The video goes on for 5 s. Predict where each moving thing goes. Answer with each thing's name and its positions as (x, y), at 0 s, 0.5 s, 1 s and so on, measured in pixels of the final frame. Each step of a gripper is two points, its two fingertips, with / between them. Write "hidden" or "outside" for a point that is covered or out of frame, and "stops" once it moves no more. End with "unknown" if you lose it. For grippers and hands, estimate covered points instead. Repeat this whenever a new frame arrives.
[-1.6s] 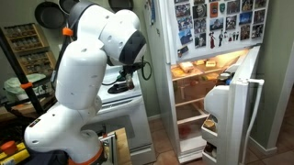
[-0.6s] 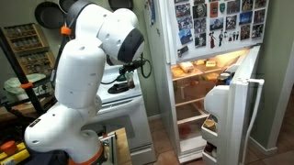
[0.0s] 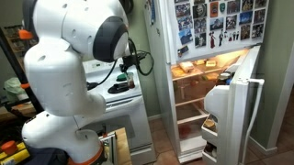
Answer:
gripper: (137, 70)/(128, 75) (139, 70)/(129, 76) (144, 69)/(134, 74) (156, 66)/(143, 71) (162, 65)/(149, 70) (193, 62)/(177, 67) (210, 60)/(192, 63) (226, 63)/(206, 64) (242, 71)/(221, 66) (255, 73)/(234, 66) (255, 79)/(235, 71)

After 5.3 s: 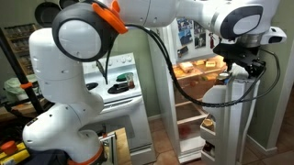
white lower refrigerator door: (235, 116) (228, 115) (224, 113) (221, 112) (221, 112) (220, 111) (218, 109) (216, 107) stops
gripper: (250, 82)/(231, 72) (227, 80)/(212, 70) (207, 78)/(195, 67) (200, 74)/(189, 63) (201, 74)/(189, 62) (198, 74)/(186, 65) (189, 72)/(178, 65) (178, 69)/(168, 64) (180, 68)/(171, 64) (183, 70)/(174, 67) (196, 66)/(183, 64)

